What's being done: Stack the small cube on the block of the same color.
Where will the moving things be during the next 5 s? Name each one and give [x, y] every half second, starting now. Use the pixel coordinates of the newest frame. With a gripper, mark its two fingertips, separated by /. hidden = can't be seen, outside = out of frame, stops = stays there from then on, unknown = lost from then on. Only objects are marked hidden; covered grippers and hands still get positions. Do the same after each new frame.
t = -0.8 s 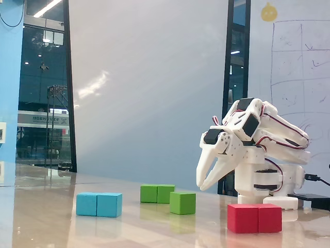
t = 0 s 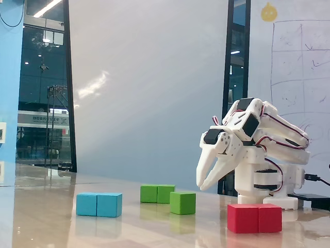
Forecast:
green cube: [183, 203] [183, 203] [183, 203] [183, 203] [183, 203] [183, 203] [183, 203] [183, 203] [183, 203] [183, 203] [171, 195]
gripper: [202, 188]/[202, 188] [202, 188]/[202, 188] [202, 188]/[202, 188] [202, 188]/[202, 188] [202, 180]/[202, 180] [191, 165]/[191, 165] [194, 184]/[193, 184] [200, 187]/[177, 188] [192, 195]/[167, 196] [190, 205]/[165, 207] [191, 206]/[176, 207]

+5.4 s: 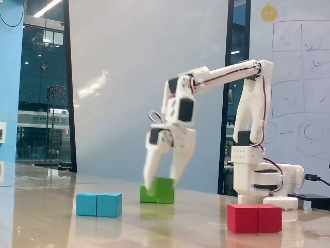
green cube: [161, 188] [145, 167] [148, 169] [151, 174] [154, 176] stops
gripper: [168, 191]/[152, 190] [144, 162]/[130, 159] [154, 172]/[140, 170] [157, 177]/[143, 177] [161, 180]/[145, 180] [161, 181]/[140, 182] [173, 183]/[152, 187] [176, 184]/[154, 178] [197, 193]/[178, 181] [202, 190]/[194, 183] [203, 188]/[203, 188]

